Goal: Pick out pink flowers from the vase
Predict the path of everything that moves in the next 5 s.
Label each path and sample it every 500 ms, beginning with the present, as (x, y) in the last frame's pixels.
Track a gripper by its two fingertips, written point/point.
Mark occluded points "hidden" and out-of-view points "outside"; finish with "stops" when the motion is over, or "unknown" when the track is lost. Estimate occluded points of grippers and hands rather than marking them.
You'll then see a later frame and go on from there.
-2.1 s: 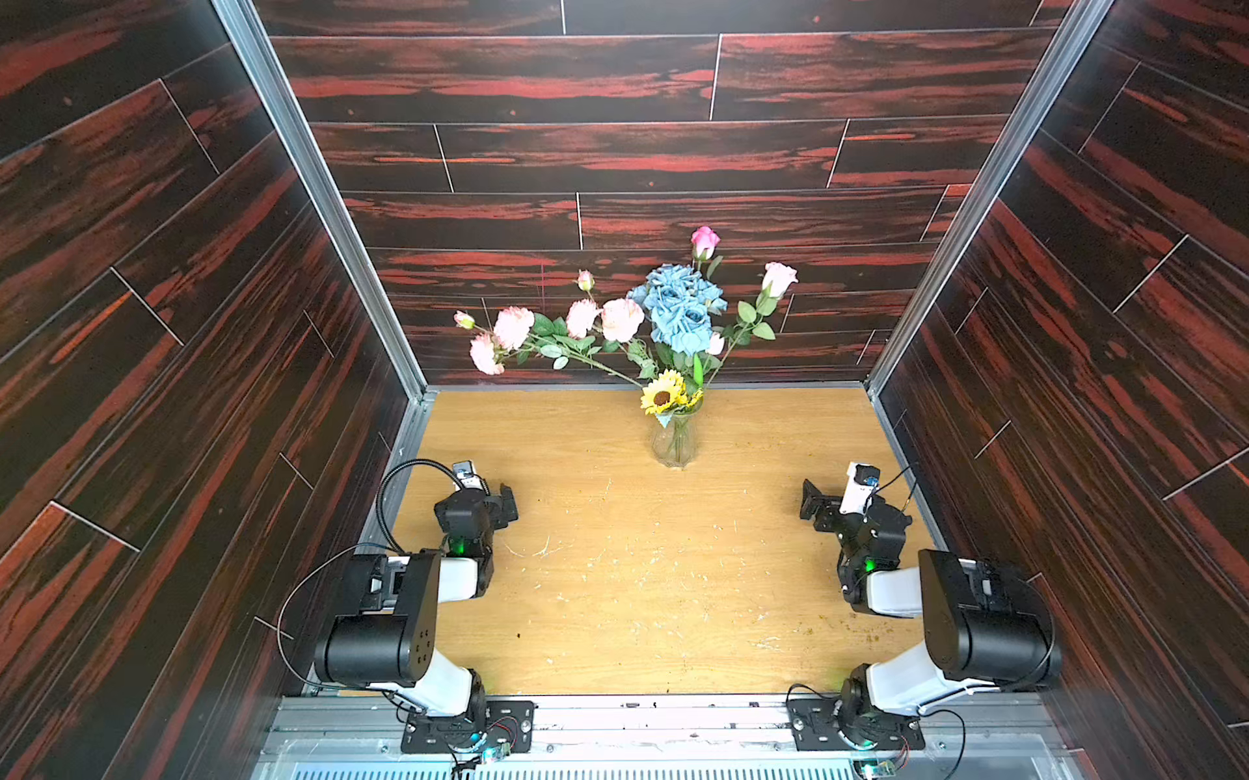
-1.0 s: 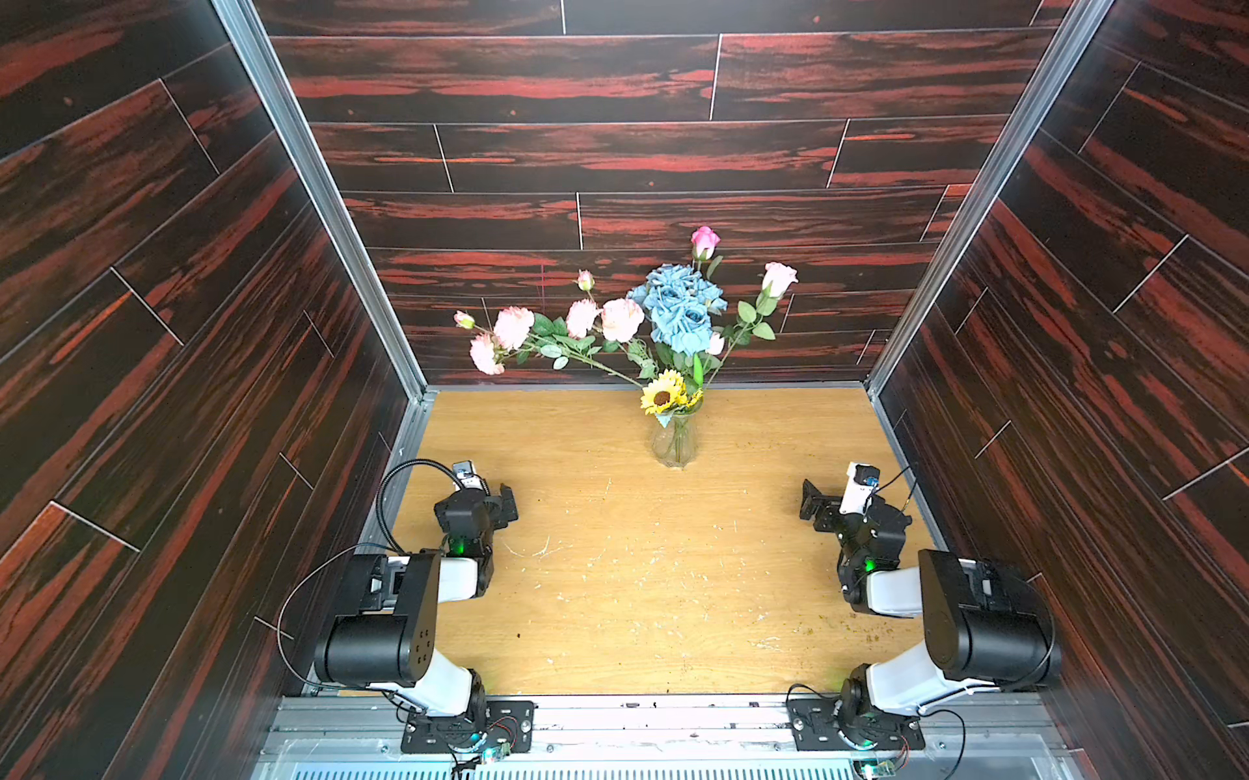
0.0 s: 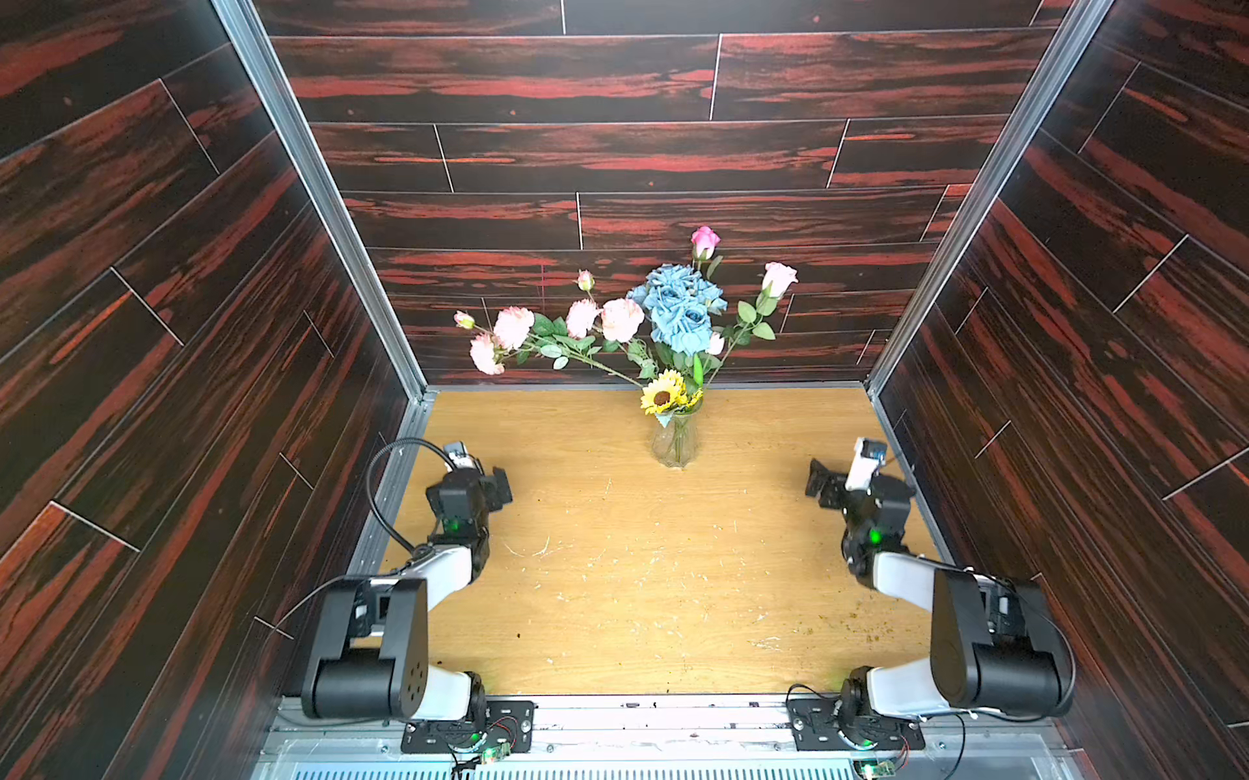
pink peony stem: (543, 349) (543, 349) (543, 349) (543, 349) (543, 349) (543, 346) (543, 344) (544, 342) (540, 325) (536, 308) (494, 276)
robot's left gripper: (447, 483)/(494, 471) (451, 472)/(495, 449) (504, 463)/(542, 448) (554, 423)/(588, 415) (591, 389)/(620, 388) (601, 374)/(621, 369) (610, 366)/(617, 362) (618, 367)/(619, 366) (617, 364)/(619, 364) (612, 353)/(615, 353) (582, 332)/(585, 332)
robot's right gripper: (813, 461)/(860, 467) (780, 431)/(823, 435) (772, 410)/(795, 420) (765, 416)/(790, 423) (757, 425)/(782, 431) (755, 427)/(781, 434) (756, 429)/(783, 437) (760, 428)/(787, 436) (764, 434)/(793, 441) stops

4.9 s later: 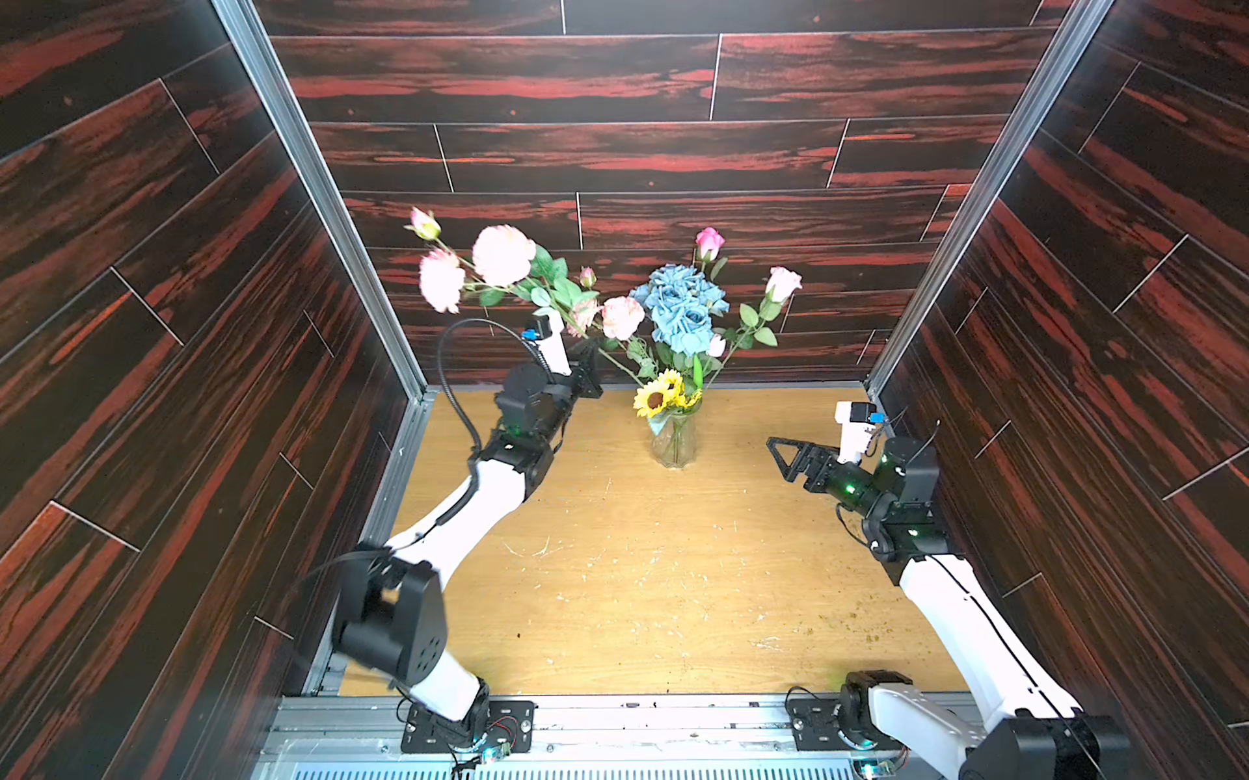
pink peony stem: (511, 285) (425, 242) (519, 335) (626, 358) (692, 374) (713, 378) (714, 374) (771, 358) (832, 361) (812, 443) (798, 464)
robot's left gripper: (592, 339)/(595, 339) (544, 314)/(548, 313) (583, 408)/(586, 409) (663, 442)/(665, 444) (717, 476)/(718, 479) (724, 483)/(725, 486) (723, 477)/(726, 484) (678, 464)/(705, 491) (626, 449)/(672, 467) stops
robot's right gripper: (769, 441)/(799, 446) (767, 453)/(794, 456) (735, 484)/(762, 479) (691, 514)/(715, 494) (688, 505)/(704, 487) (692, 505)/(694, 501) (696, 505)/(697, 504) (724, 482)/(726, 482) (818, 451)/(819, 452) (782, 489)/(783, 490) (774, 507)/(775, 508)

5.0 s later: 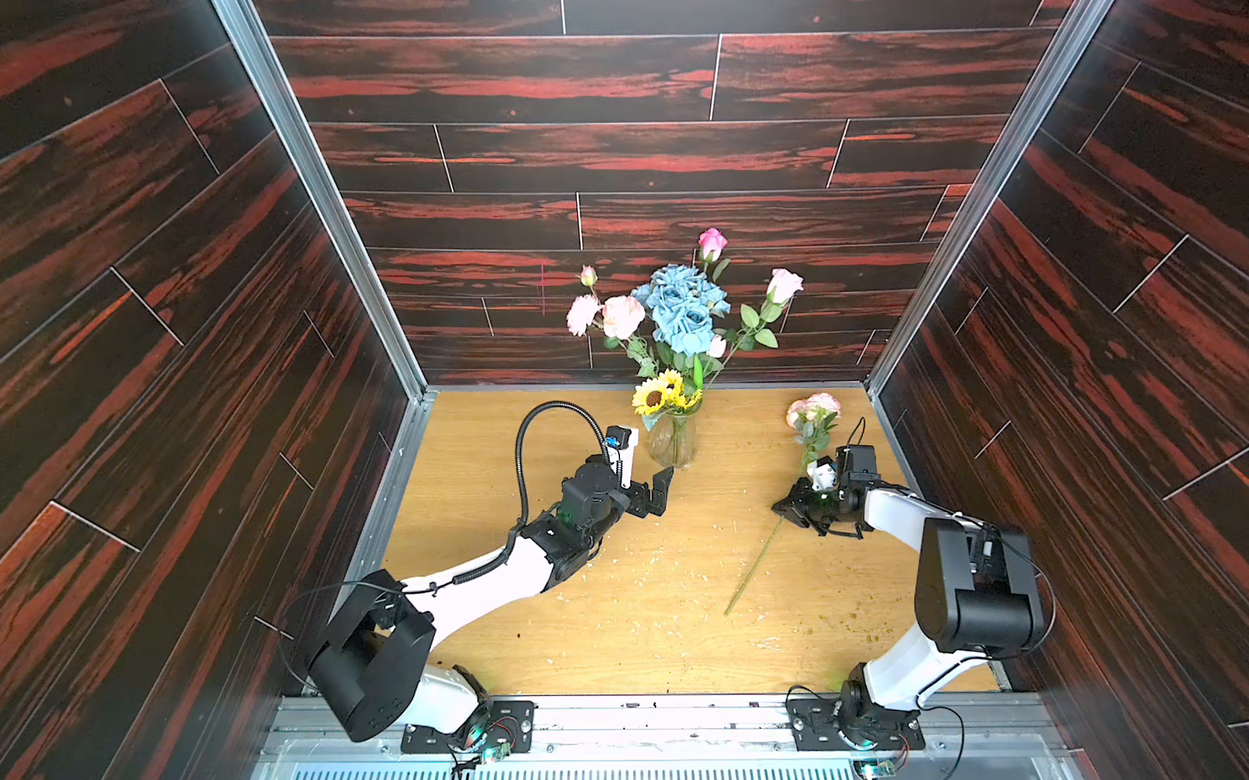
pink peony stem: (621, 333) (621, 333) (621, 333) (621, 333) (621, 333) (621, 333) (622, 332) (620, 332) (619, 332) (624, 326) (624, 308)
robot's left gripper: (626, 456)/(672, 470) (624, 456)/(671, 470) (613, 455)/(662, 466) (575, 436)/(623, 436) (603, 375)/(646, 379) (611, 374)/(650, 372) (619, 344)/(654, 341) (628, 348)/(651, 345) (632, 343)/(643, 341) (638, 335)/(642, 334) (639, 315)/(644, 315)
robot's right gripper: (774, 507)/(775, 508) (778, 512)/(785, 518) (777, 501)/(802, 518) (756, 493)/(792, 505) (749, 491)/(783, 500) (748, 495)/(781, 503) stops

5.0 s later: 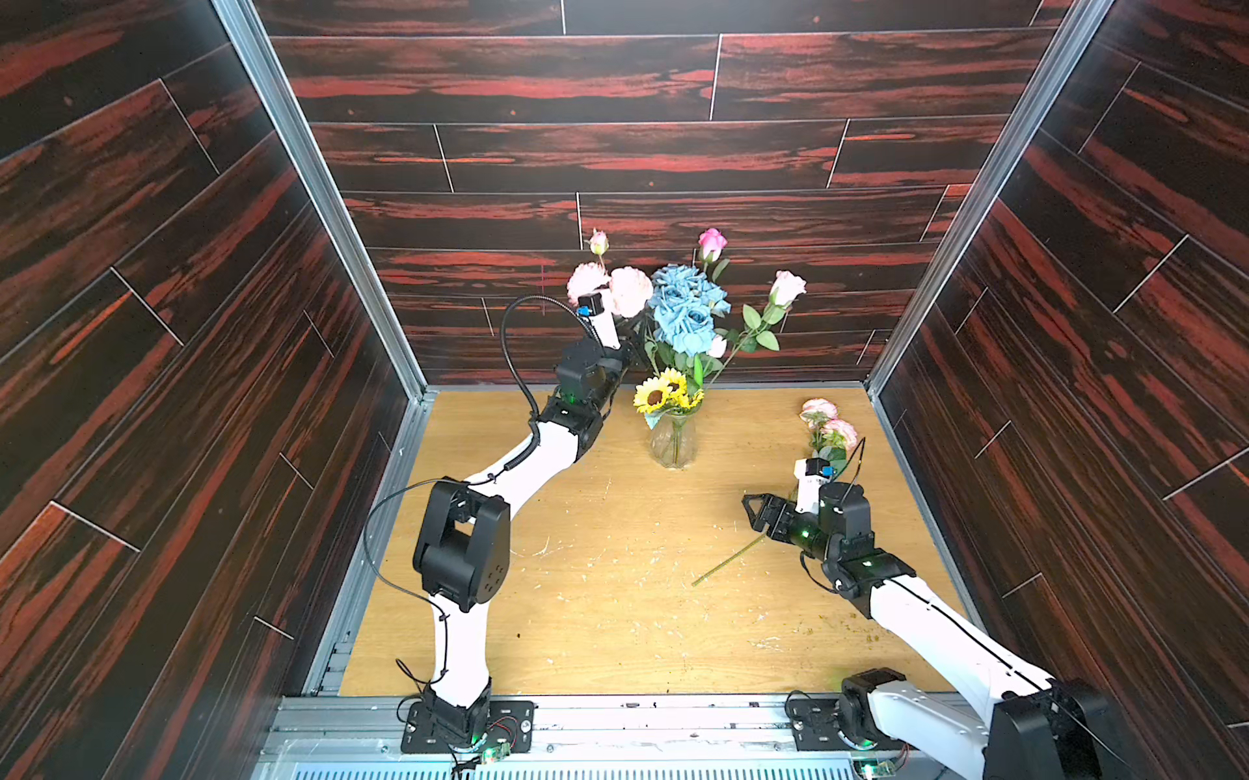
pink peony stem: (624, 308) (607, 269) (582, 242) (648, 289) (738, 396) (750, 407) (759, 415) (761, 417) (773, 417) (836, 422) (821, 455)
robot's left gripper: (639, 315)/(644, 315) (628, 275)/(634, 276) (612, 252)/(618, 253) (672, 307)/(675, 309) (749, 408)/(750, 409) (765, 425)/(766, 426) (770, 428)/(772, 429) (766, 426)/(775, 435) (717, 432)/(748, 457) (654, 450)/(697, 469) (640, 453)/(684, 471)
robot's right gripper: (744, 499)/(776, 508) (743, 499)/(775, 508) (746, 493)/(777, 500) (743, 507)/(767, 498) (744, 512)/(764, 494) (737, 510)/(751, 499) (740, 506)/(745, 502) (740, 506)/(741, 505) (745, 505)/(746, 504) (794, 493)/(796, 493) (794, 504)/(796, 505)

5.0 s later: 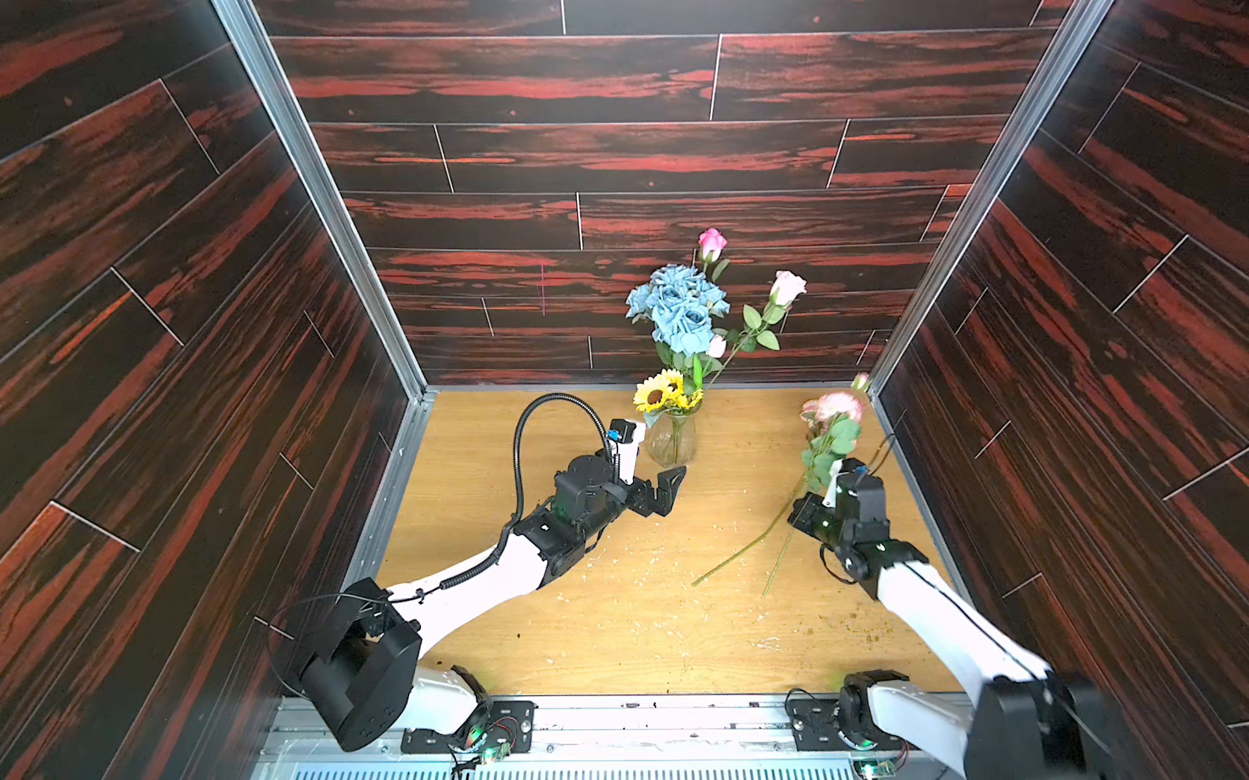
pink peony stem: (822, 454) (807, 461) (796, 468) (776, 474) stops
robot's left gripper: (641, 452)/(685, 470) (640, 451)/(684, 469) (640, 451)/(684, 469) (640, 451)/(684, 469) (642, 454)/(685, 472) (647, 453)/(690, 472) (684, 399)/(730, 425) (708, 393)/(745, 426) (711, 375)/(748, 407) (703, 366)/(735, 393) (714, 364)/(745, 391)
robot's right gripper: (795, 502)/(797, 503) (775, 505)/(777, 507) (775, 507)/(777, 509) (774, 512)/(783, 520) (774, 497)/(792, 511) (761, 492)/(788, 505) (768, 485)/(798, 495) (784, 486)/(815, 500) (781, 489)/(812, 503) (777, 492)/(808, 506) (773, 496)/(803, 509)

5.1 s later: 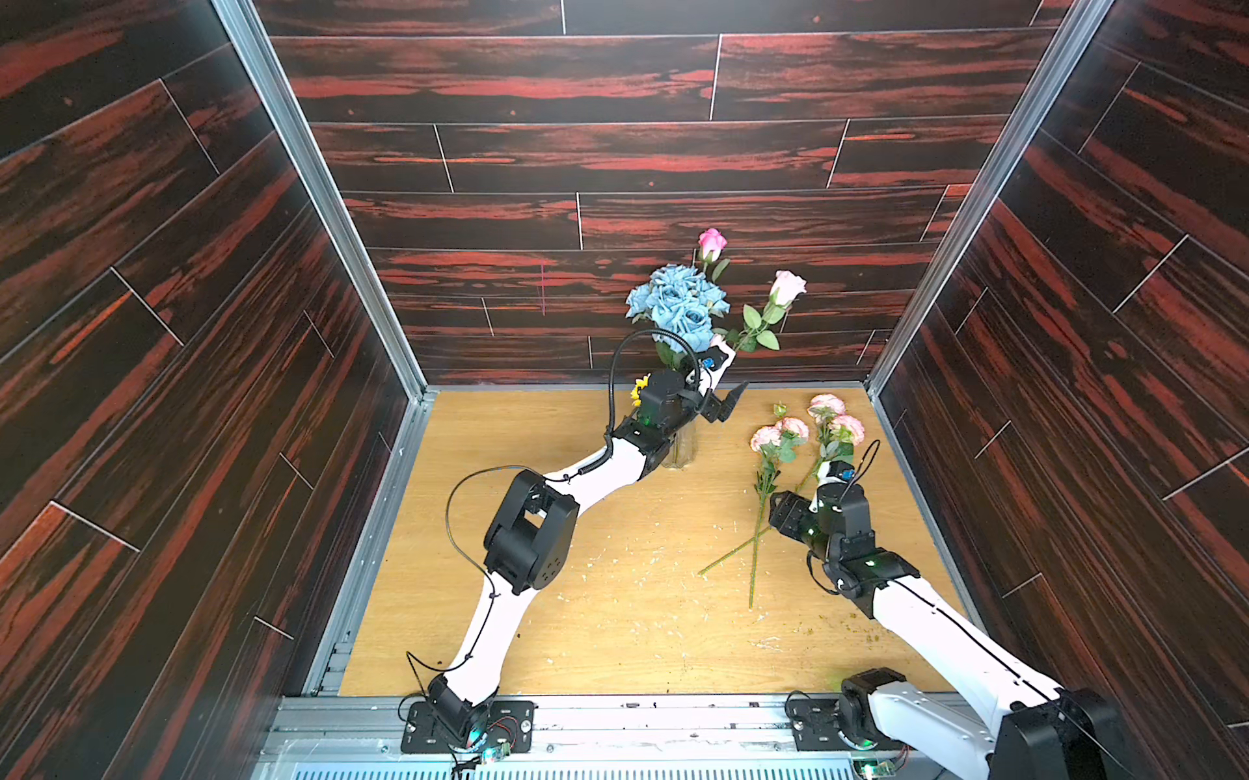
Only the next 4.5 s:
pale pink rose: (753, 333) (755, 335) (756, 337) (747, 330) (755, 314) (750, 279) (714, 239) (720, 273) (746, 344) (769, 391)
robot's left gripper: (716, 355)/(746, 380) (718, 362)/(743, 383) (721, 366)/(734, 376) (724, 367)/(726, 369) (723, 360)/(726, 362) (728, 314)/(731, 316) (701, 282)/(705, 284) (714, 356)/(717, 359) (740, 418)/(741, 419) (761, 445)/(762, 446)
robot's right gripper: (772, 496)/(802, 509) (771, 498)/(800, 511) (769, 498)/(799, 511) (769, 498)/(798, 511) (769, 498)/(798, 511) (768, 498)/(797, 511) (758, 493)/(788, 504) (746, 496)/(775, 495) (730, 515)/(742, 496) (728, 519)/(736, 499)

